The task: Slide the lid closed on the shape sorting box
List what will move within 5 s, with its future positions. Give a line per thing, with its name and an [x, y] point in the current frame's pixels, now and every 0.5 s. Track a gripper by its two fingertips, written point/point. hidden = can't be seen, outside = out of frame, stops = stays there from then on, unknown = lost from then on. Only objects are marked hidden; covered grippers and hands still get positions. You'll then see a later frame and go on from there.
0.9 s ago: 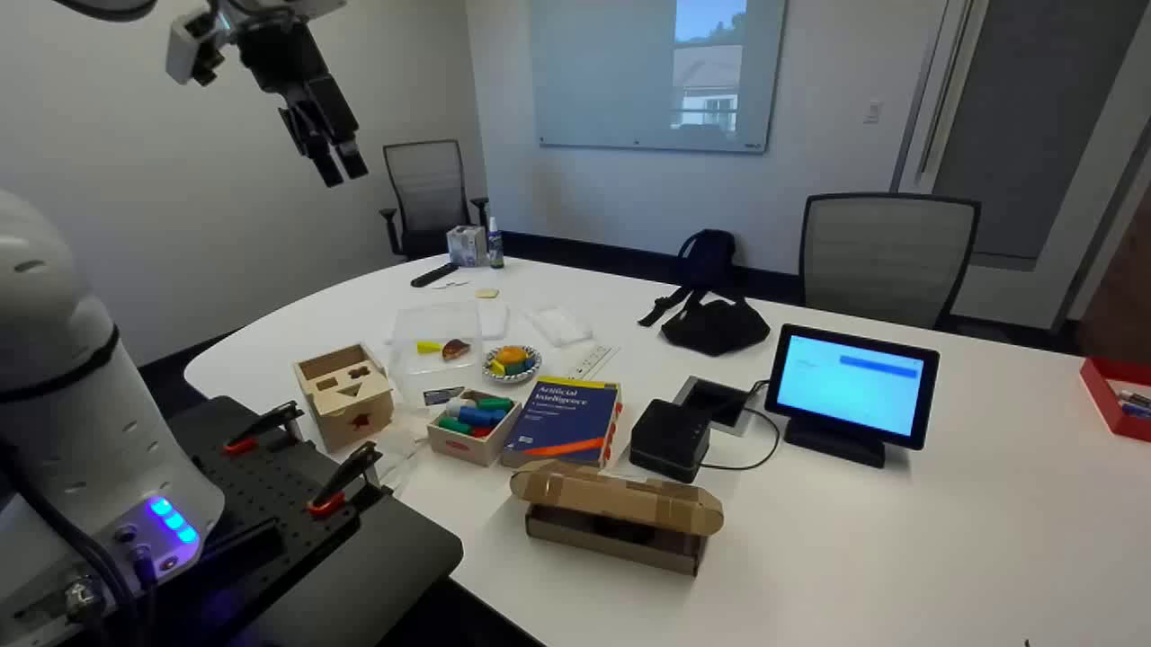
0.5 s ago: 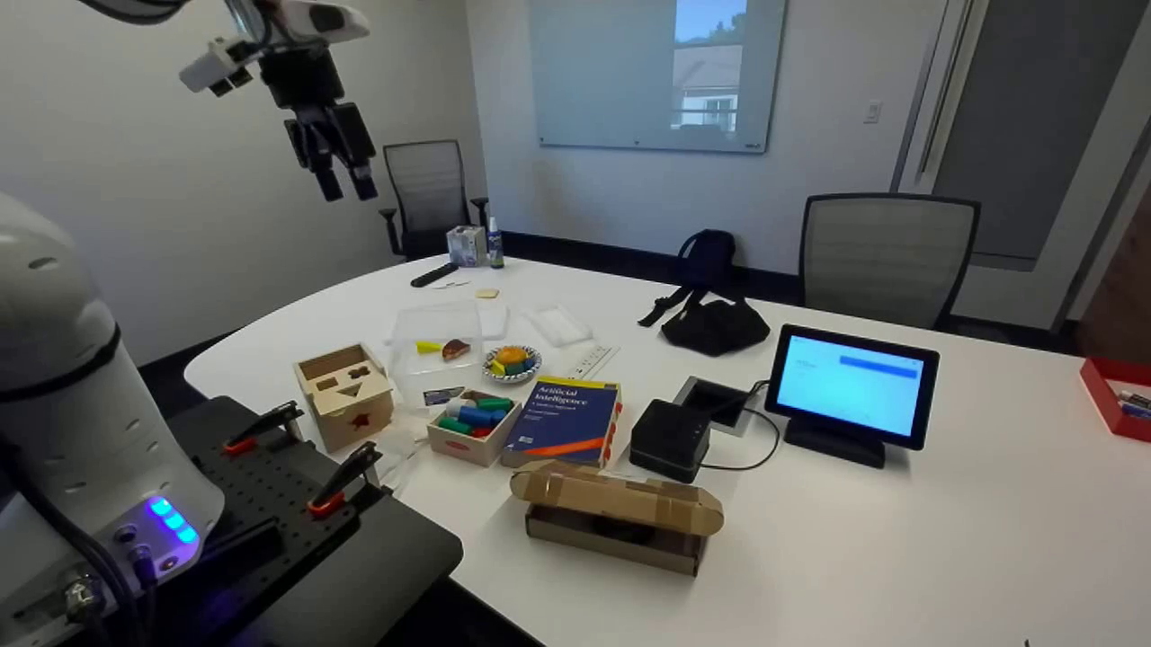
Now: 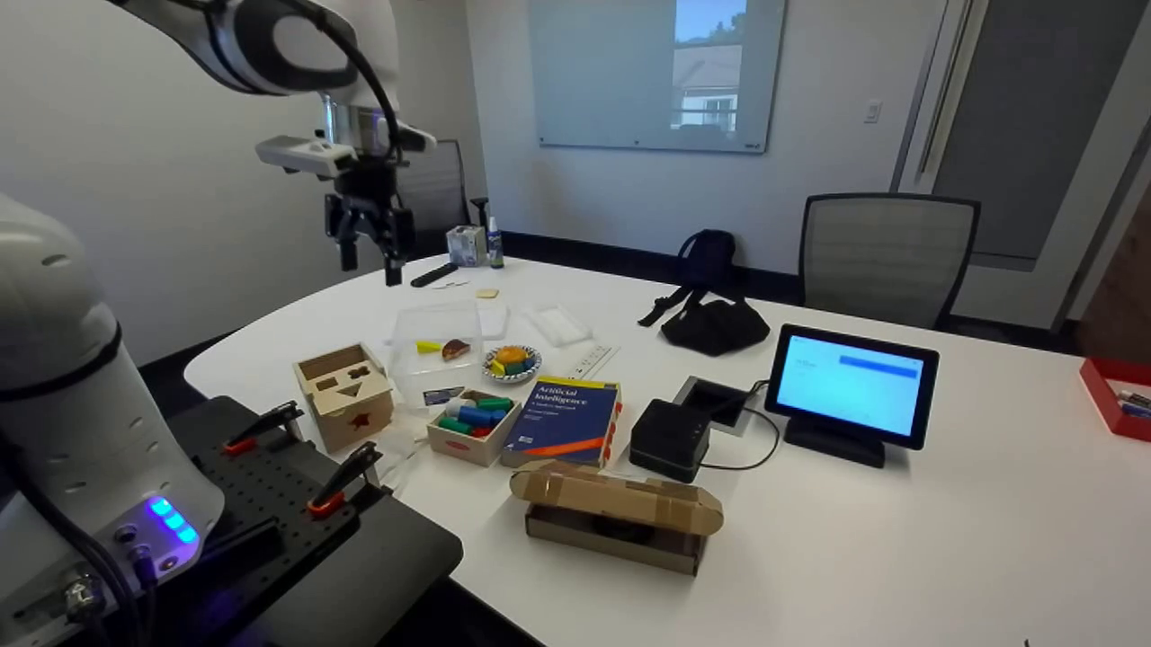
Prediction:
gripper: [395, 283]/[353, 270] [416, 360]/[377, 341] [412, 399]/[374, 381] [405, 419]/[368, 400] [404, 428]/[369, 407] [392, 431]/[355, 411] [388, 420]/[351, 402] [384, 416]/[346, 399] [378, 410]/[339, 394] [378, 409]/[339, 392] [363, 379]/[322, 358]

